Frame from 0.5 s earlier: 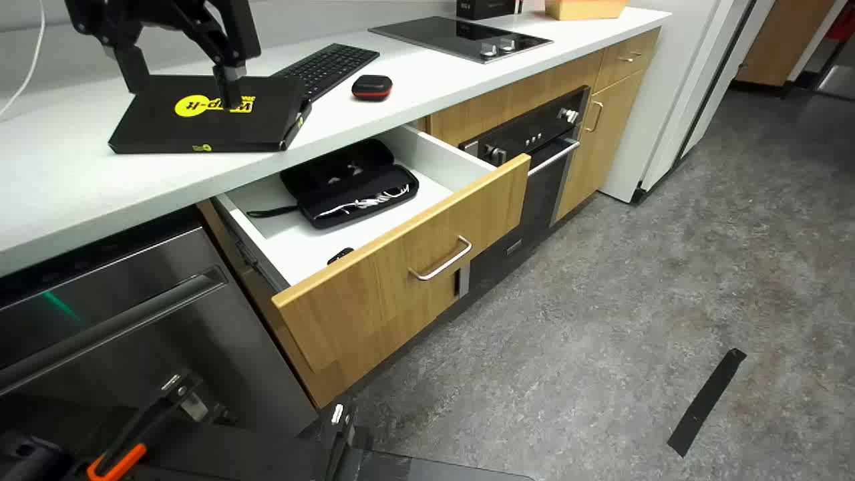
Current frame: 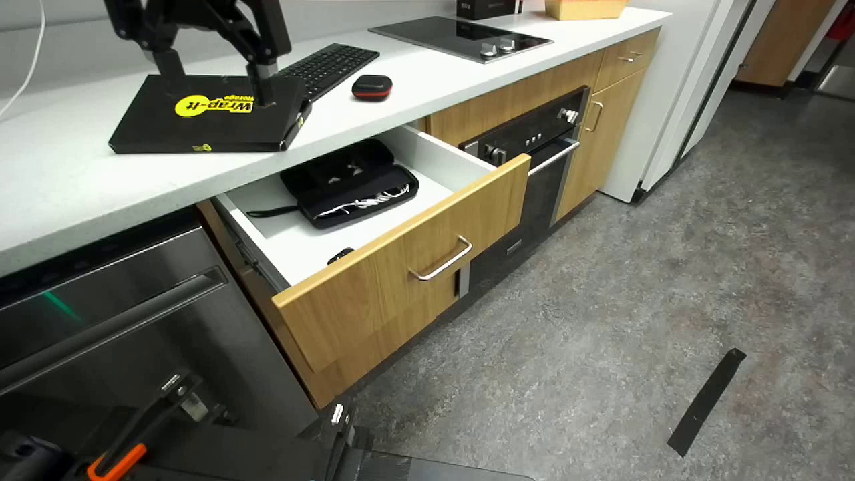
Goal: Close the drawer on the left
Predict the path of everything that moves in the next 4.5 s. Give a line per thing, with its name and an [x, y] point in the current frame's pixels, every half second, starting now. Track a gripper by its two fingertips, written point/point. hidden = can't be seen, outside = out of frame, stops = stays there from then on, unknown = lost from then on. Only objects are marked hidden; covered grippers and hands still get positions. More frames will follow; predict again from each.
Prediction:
wooden drawer with metal handle: [378, 238] [378, 238] [378, 238] [378, 238] [378, 238] [370, 234] [348, 222] [331, 209] [327, 206] [319, 197]
black two-finger robot gripper: [175, 83]/[266, 104] [307, 131]/[390, 154] [438, 179]/[514, 204] [457, 193]/[527, 219] [525, 249]/[584, 278] [489, 234]/[530, 264] [447, 223]/[487, 249] [415, 208]/[454, 231] [405, 204]/[441, 230] [381, 194]/[416, 217]

